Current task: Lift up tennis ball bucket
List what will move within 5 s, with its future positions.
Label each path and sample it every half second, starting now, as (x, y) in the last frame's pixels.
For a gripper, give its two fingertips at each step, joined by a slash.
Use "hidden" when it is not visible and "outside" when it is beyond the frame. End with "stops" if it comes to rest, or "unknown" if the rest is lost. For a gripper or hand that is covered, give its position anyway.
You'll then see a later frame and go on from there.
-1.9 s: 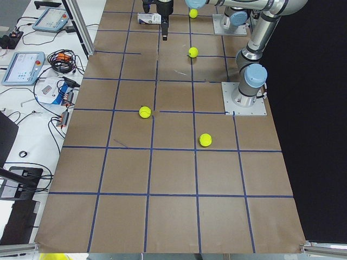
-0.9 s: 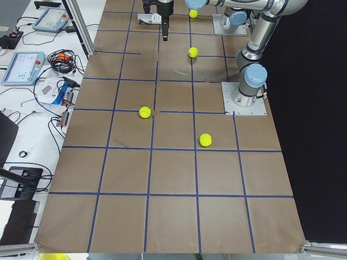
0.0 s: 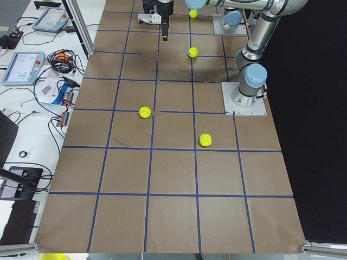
clear tennis ball can with white label: (149, 18) (149, 18) (148, 19) (146, 19) (144, 20) (141, 31) (140, 41) (139, 49) (137, 50) stops
robot's left gripper: (165, 41)/(165, 30) (165, 41)/(165, 30) (165, 41)/(165, 30) (165, 41)/(165, 30) (165, 41)/(165, 30) (165, 41)/(165, 30) (165, 41)/(165, 30) (165, 41)/(165, 30) (165, 40)/(165, 29) (158, 46)/(157, 33) (134, 59)/(132, 45)
robot's right gripper: (153, 14)/(153, 7) (150, 21)/(151, 14) (150, 23)/(151, 16) (150, 21)/(150, 17) (145, 22)/(143, 18) (143, 34)/(136, 30) (144, 44)/(137, 42) (144, 49)/(136, 48) (146, 48)/(133, 47) (140, 32)/(127, 28) (140, 14)/(129, 7)

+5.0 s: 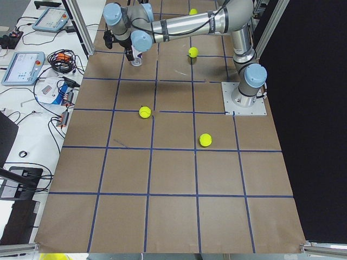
clear tennis ball can with white label: (136, 52) hidden hidden hidden (139, 48) (137, 42) (134, 31) (132, 33) (131, 46) (133, 48) (134, 51)
robot's left gripper: (134, 59)/(132, 45) (129, 64)/(127, 50) (133, 57)/(132, 44) (136, 59)/(134, 46) (138, 58)/(136, 46) (139, 48)/(138, 46) (136, 31)/(135, 30) (133, 23)/(133, 22) (134, 35)/(134, 34) (139, 40)/(139, 40) (139, 42)/(140, 41)
robot's right gripper: (141, 14)/(130, 7) outside outside outside stops

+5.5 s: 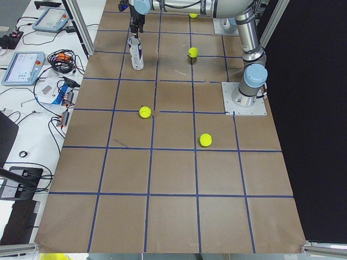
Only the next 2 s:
robot's left gripper: (137, 38)/(141, 33) (140, 31)/(145, 23) (154, 38)/(156, 28) (159, 39)/(160, 28) (160, 39)/(161, 28)

